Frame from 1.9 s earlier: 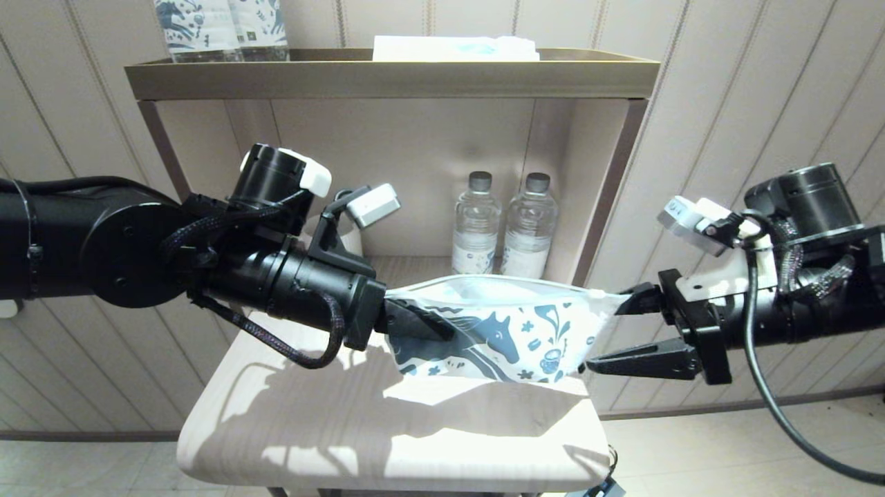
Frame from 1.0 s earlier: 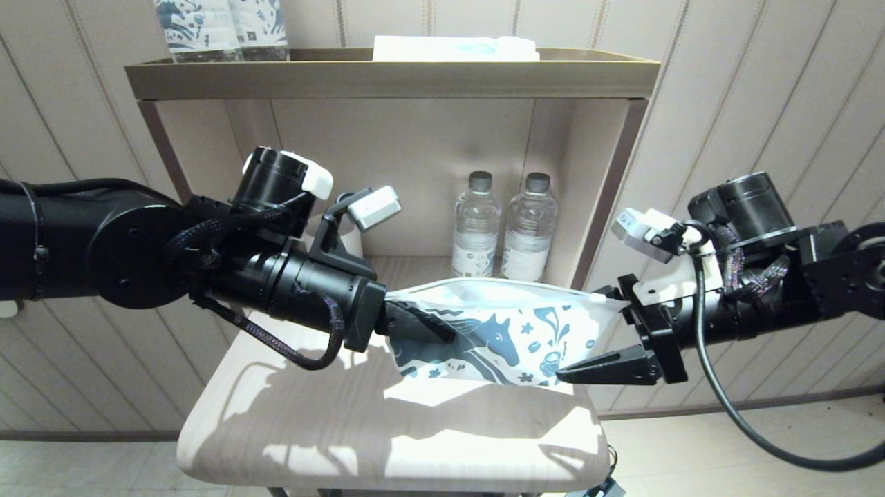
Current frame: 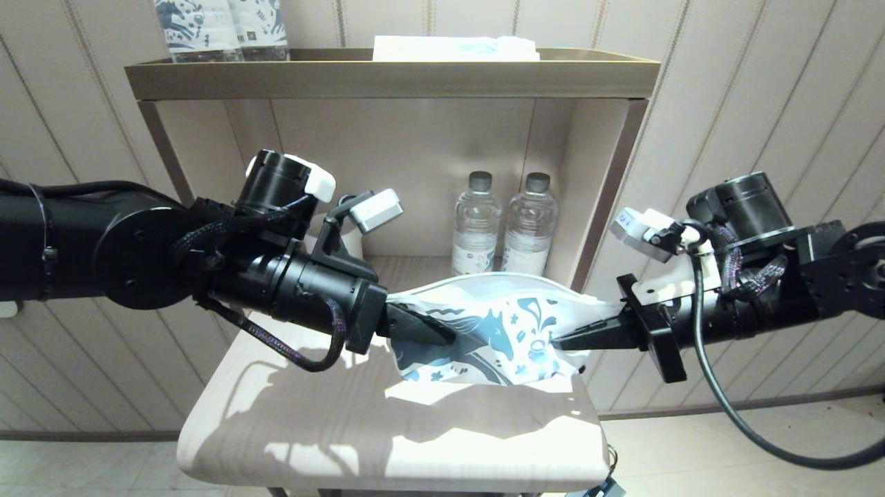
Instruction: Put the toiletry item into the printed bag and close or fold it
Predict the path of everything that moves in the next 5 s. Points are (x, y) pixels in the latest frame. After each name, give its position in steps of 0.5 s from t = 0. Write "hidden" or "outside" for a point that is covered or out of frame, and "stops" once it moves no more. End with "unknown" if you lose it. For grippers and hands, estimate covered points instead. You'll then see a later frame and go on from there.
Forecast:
white and blue printed bag: (496, 330) (495, 330) (495, 324) (490, 333) (478, 348) (476, 352) (465, 362) (451, 371) stops
robot's left gripper: (427, 329) (421, 323) (394, 288) (437, 293) (489, 302) (483, 278) (508, 285) (520, 308) (531, 310) stops
robot's right gripper: (579, 336) (580, 335) (583, 328) (578, 334) (572, 345) (572, 347) (562, 356) (550, 360) stops

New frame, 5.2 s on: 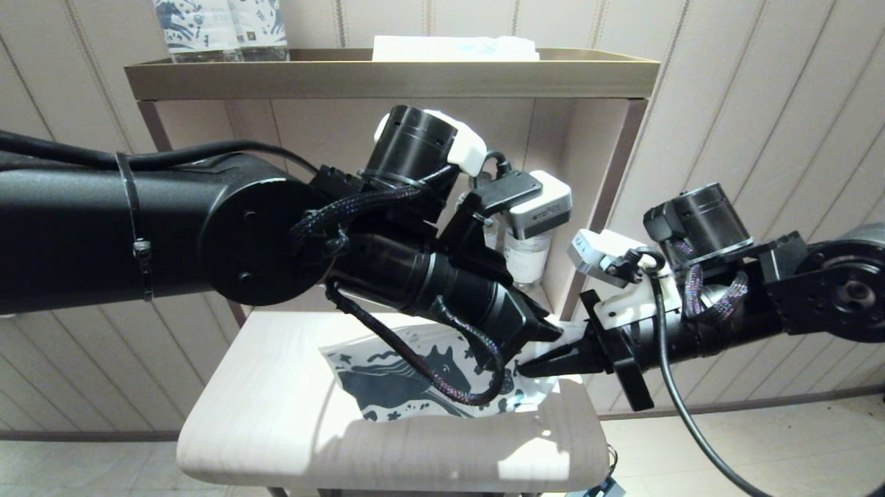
white and blue printed bag: (447, 370) (448, 374) (452, 368) (457, 362) (460, 362) (460, 362) (461, 362) (462, 362) (465, 353) (469, 332) (475, 321)
robot's left gripper: (530, 315) (528, 324) (468, 320) (417, 317) (363, 326) (345, 329) (340, 327) (341, 327) (332, 341) (311, 345) (278, 354)
robot's right gripper: (546, 360) (547, 358) (551, 353) (552, 352) (556, 349) (555, 350) (554, 350) (554, 351) (559, 341) (558, 321) (548, 310)

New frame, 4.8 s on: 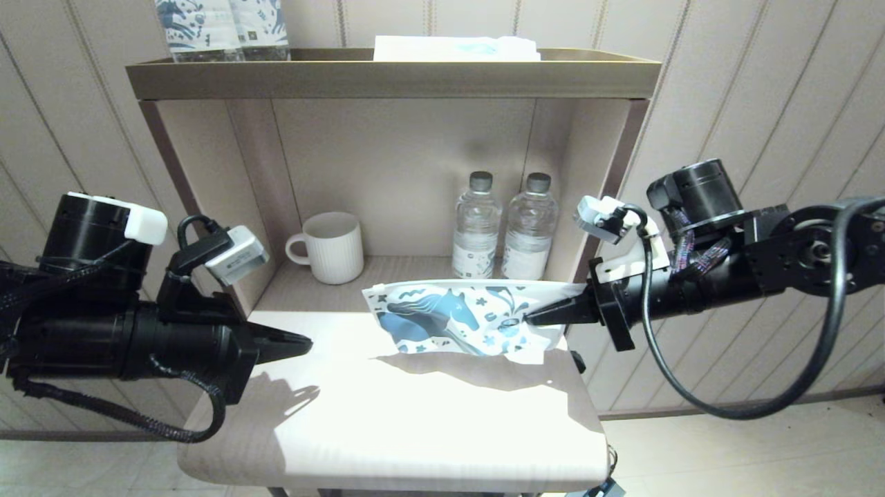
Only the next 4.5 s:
white and blue printed bag: (472, 319) (479, 324) (475, 334) (467, 340) stops
robot's left gripper: (288, 345) (273, 353) (268, 338) (225, 341) outside outside outside outside outside outside
robot's right gripper: (551, 312) (539, 307) (556, 290) (612, 300) (838, 421) outside stops

